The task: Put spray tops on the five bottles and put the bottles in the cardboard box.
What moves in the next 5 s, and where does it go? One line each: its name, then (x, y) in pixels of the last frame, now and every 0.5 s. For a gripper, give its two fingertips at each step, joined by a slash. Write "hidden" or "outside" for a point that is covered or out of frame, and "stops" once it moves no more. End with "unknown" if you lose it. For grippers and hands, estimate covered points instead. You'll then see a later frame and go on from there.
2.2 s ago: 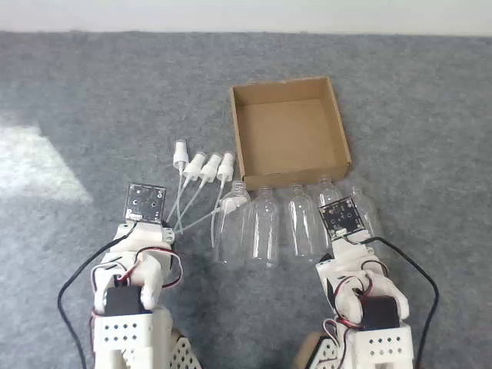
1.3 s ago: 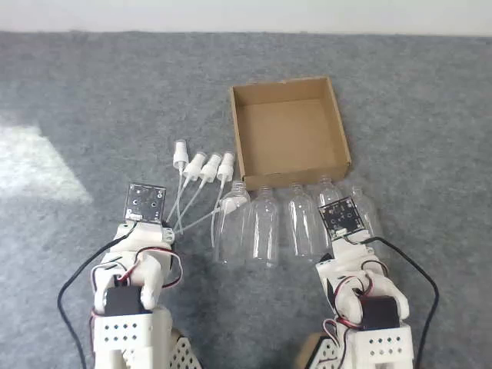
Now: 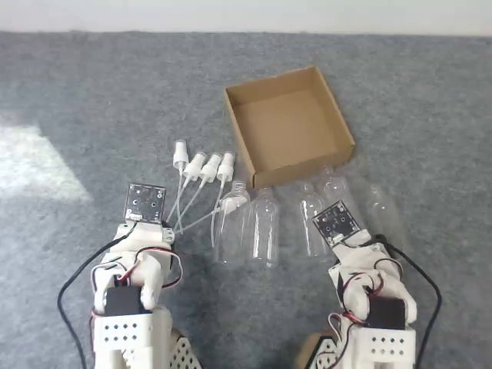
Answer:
white spray top: (181, 171) (181, 171) (181, 171) (181, 171) (181, 171) (181, 171) (181, 171) (179, 172) (172, 178) (148, 182) hidden
left gripper: (150, 223)/(158, 223) (150, 223)/(158, 223) (150, 223)/(158, 223) (150, 223)/(158, 223) (138, 228)/(146, 228) (125, 202)/(142, 205) (144, 151)/(170, 153) (164, 148)/(186, 146) (168, 159)/(181, 160) (144, 160)/(158, 161) (143, 178)/(157, 179)
right gripper: (338, 246)/(380, 235) (348, 230)/(391, 216) (363, 214)/(402, 204) (383, 213)/(415, 208) (412, 224)/(438, 222) (426, 239)/(452, 234) (423, 240)/(449, 234) stops

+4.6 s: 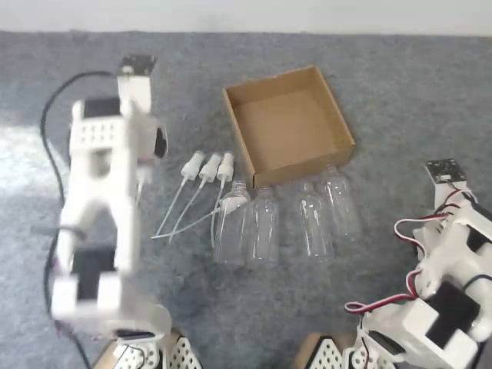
clear plastic bottle: hidden hidden hidden hidden hidden hidden hidden (237, 218) (246, 211) (253, 203) (257, 197)
white spray top: (142, 183) hidden hidden hidden (139, 188) (134, 140) (148, 116) (182, 131) (202, 147) (223, 154) (235, 159)
left gripper: (138, 160)/(152, 161) (145, 182)/(158, 184) (150, 200)/(163, 201) (150, 200)/(163, 201) (137, 140)/(154, 138) (114, 97)/(133, 90) (120, 73)/(140, 64) (159, 88)/(177, 82) (180, 114)/(199, 109) (204, 130)/(223, 126) (217, 140)/(237, 138)
right gripper: (423, 241)/(450, 237) (421, 239)/(448, 233) (416, 235)/(444, 229) (420, 231)/(446, 226) (343, 175)/(374, 160) (256, 208)/(281, 184) (205, 227)/(229, 199) (209, 220)/(238, 194) (216, 208)/(250, 184) (219, 204)/(258, 177) (223, 200)/(263, 171)

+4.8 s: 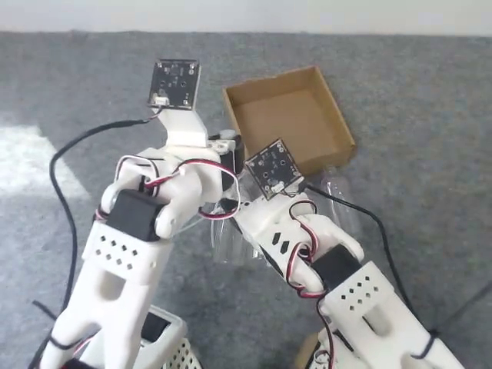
clear plastic bottle: (257, 198) (257, 196) (257, 194) (272, 164) (274, 140) (233, 143) (260, 147) (323, 129) (324, 140) stops
white spray top: (236, 158) (234, 159) (232, 160) (258, 124) (266, 95) (218, 102) (257, 111) (327, 91) (332, 104) stops
white spray top: hidden hidden hidden hidden (223, 183) (223, 183) (223, 183) (223, 183) (223, 183) (223, 183) (216, 196)
left gripper: (218, 140)/(238, 137) (215, 141)/(235, 139) (211, 142)/(233, 141) (193, 153)/(228, 154) (184, 161)/(229, 171) (207, 161)/(249, 197) (209, 155)/(253, 186) (204, 148)/(249, 158) (221, 135)/(268, 139) (229, 144)/(266, 150) (231, 157)/(251, 167)
right gripper: (221, 201)/(263, 173) (226, 197)/(263, 167) (230, 192)/(262, 161) (245, 152)/(282, 131) (246, 123)/(287, 109) (206, 133)/(246, 117) (234, 133)/(275, 122) (299, 108)/(340, 104) (306, 121)/(344, 117) stops

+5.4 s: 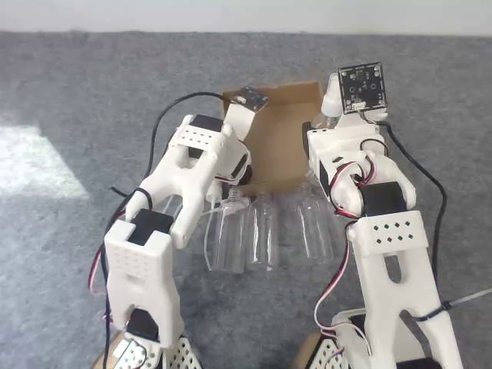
clear plastic bottle: (324, 141) (324, 141) (295, 117) (264, 101) (241, 112) (242, 112) (244, 112) (246, 112) (251, 109) (252, 108) hidden
white spray top: (332, 106) (332, 106) (301, 84) (270, 72) (242, 87) (242, 88) (244, 88) (246, 87) (250, 83) (251, 83) hidden
left gripper: (222, 164)/(246, 178) (218, 149)/(243, 164) (170, 163)/(201, 168) (112, 190)/(143, 184) (114, 199)/(145, 193) stops
right gripper: (306, 123)/(344, 118) (306, 123)/(344, 118) (273, 91)/(316, 86) (245, 79)/(282, 74) (222, 95)/(256, 89) (223, 95)/(258, 89) (225, 96)/(263, 86) (227, 96)/(268, 82) (229, 95)/(272, 80) (230, 80)/(275, 62) (231, 41)/(283, 22)

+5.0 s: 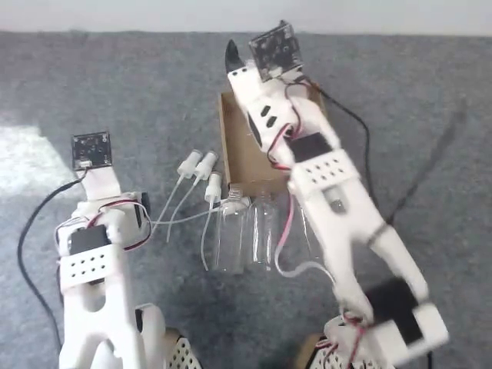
clear plastic bottle: hidden hidden (341, 220) (345, 222) (358, 228) (387, 239) (415, 249) (421, 251) stops
white spray top: (181, 178) (181, 178) (181, 178) (181, 178) (181, 178) (181, 178) (181, 178) (175, 177) (146, 182) (133, 187) (129, 192)
left gripper: (115, 201)/(146, 195) (115, 201)/(147, 196) (115, 201)/(147, 196) (116, 202)/(147, 197) (120, 198)/(151, 194) (143, 174)/(171, 174) (165, 149)/(190, 155) (173, 154)/(188, 159) (145, 161)/(159, 165) (132, 166)/(147, 169) (127, 172)/(142, 175)
right gripper: (231, 41)/(283, 22) (282, 132)/(329, 114) (322, 191)/(360, 180) (339, 219)/(371, 212) (346, 232)/(376, 225) (375, 248)/(404, 235) (403, 264)/(433, 245) (409, 267)/(438, 248) stops

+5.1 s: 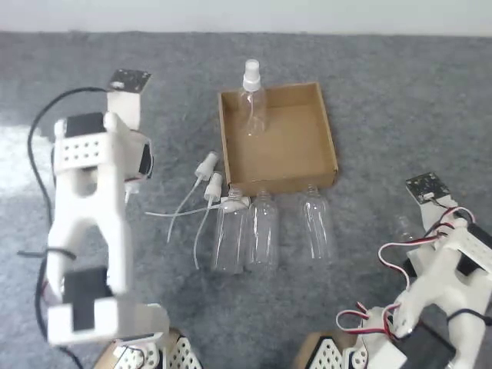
clear plastic bottle: (421, 251) (429, 251) (431, 249) hidden hidden hidden hidden hidden (227, 223) (230, 227) (233, 231)
white spray top: (128, 194) (145, 223) (150, 235) (150, 235) (147, 230) (141, 216) (131, 173) (106, 131) (115, 131) (136, 137) (157, 143)
left gripper: (126, 173)/(141, 176) (141, 201)/(155, 204) (148, 210)/(161, 212) (148, 210)/(161, 212) (145, 202)/(160, 203) (140, 182)/(156, 181) (115, 143)/(137, 138) (72, 107)/(95, 93) (79, 109)/(101, 93) (106, 114)/(126, 100) (132, 118)/(151, 107)
right gripper: (409, 267)/(438, 248) (411, 261)/(446, 248) (414, 250)/(448, 237) (419, 238)/(448, 227) (416, 230)/(444, 220) (401, 199)/(430, 188) (307, 188)/(332, 166) (213, 229)/(231, 200) (198, 224)/(223, 198) (199, 227)/(227, 201) (199, 230)/(231, 204)

